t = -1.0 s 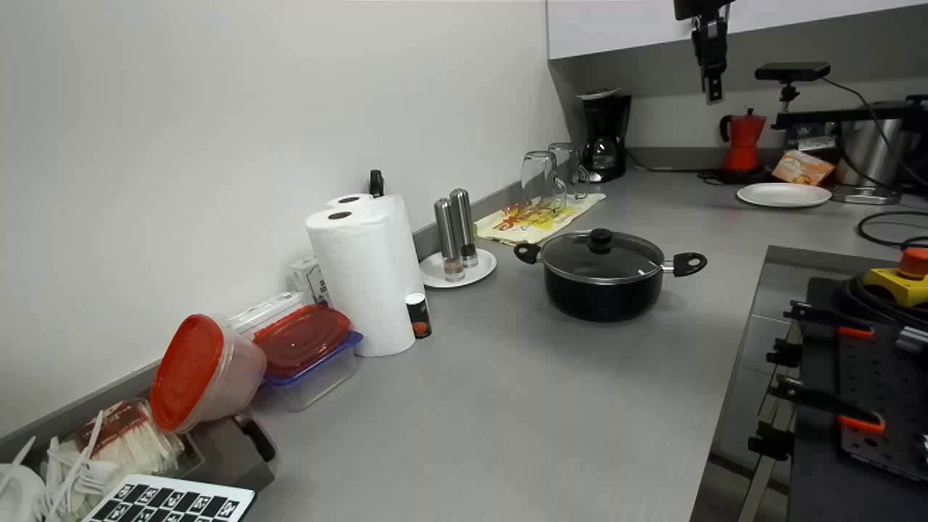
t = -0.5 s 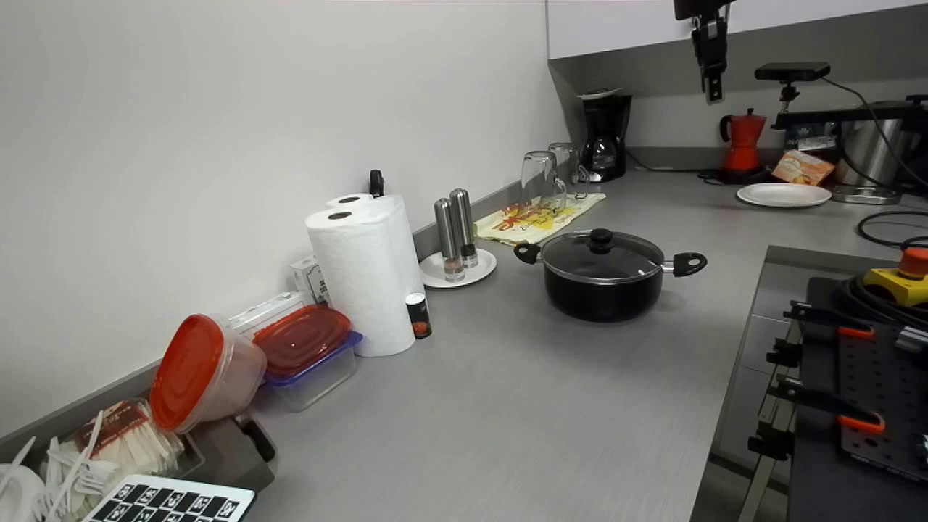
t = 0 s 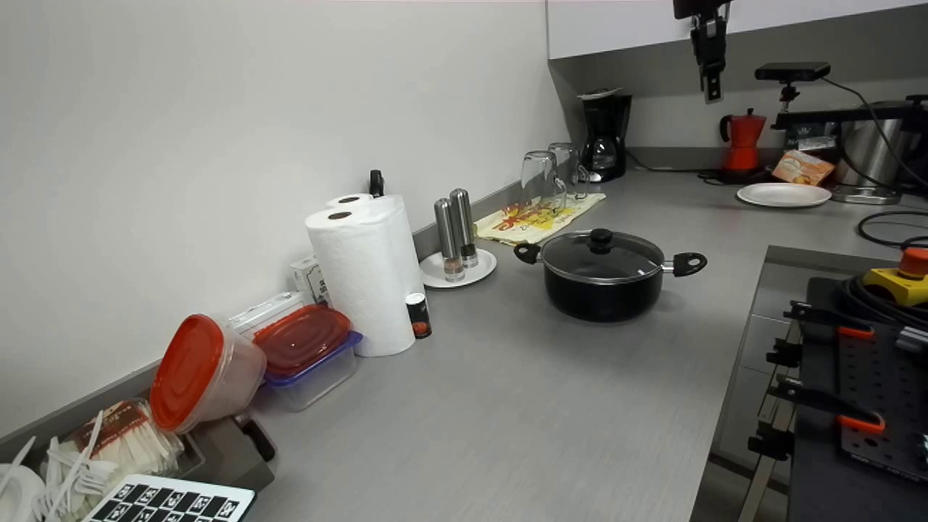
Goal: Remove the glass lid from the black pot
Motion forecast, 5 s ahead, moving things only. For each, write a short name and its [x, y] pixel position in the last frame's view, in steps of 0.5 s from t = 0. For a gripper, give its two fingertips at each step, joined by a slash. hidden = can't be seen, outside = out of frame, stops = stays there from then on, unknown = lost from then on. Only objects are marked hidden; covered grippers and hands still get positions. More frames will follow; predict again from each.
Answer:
gripper: [709, 89]/[713, 102] [660, 59]/[657, 71] [600, 115]/[589, 126] [593, 193]/[582, 206] [612, 215]/[600, 228] [617, 215]/[604, 226] [602, 216]/[589, 227] [605, 223]/[593, 234] [607, 225]/[594, 236] [610, 233]/[598, 244] [609, 237]/[603, 243]

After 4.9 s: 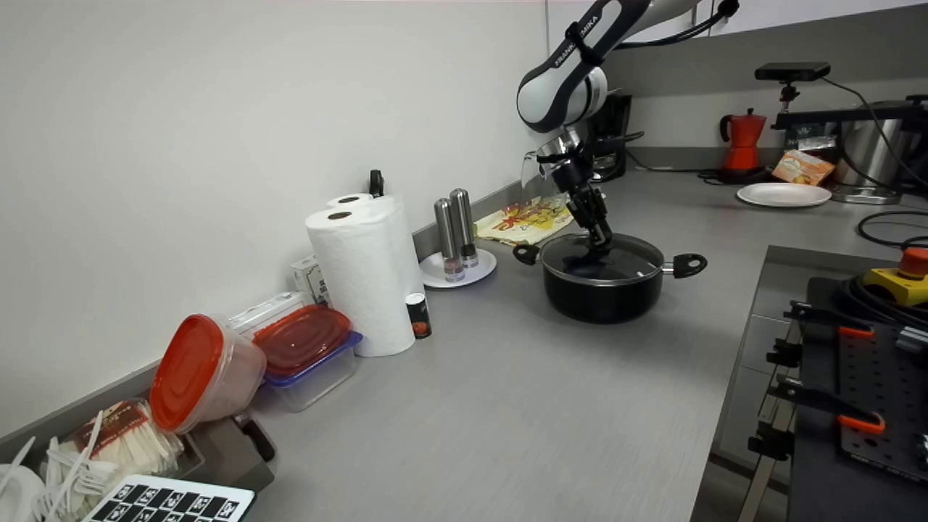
glass lid with black knob: [602, 258] [600, 255] [589, 210] [540, 184] [512, 232] [485, 284] [483, 329] [486, 373] [480, 380] [473, 385] [471, 393]
gripper: [609, 237]/[603, 243] [609, 235]/[603, 241] [597, 190]/[593, 196] [552, 156]/[550, 165] [499, 196]/[499, 208] [489, 260]/[491, 273] [473, 294]/[477, 308] [482, 340]/[489, 356] [479, 351]/[487, 369] [472, 346]/[477, 362] [473, 363]/[477, 379]

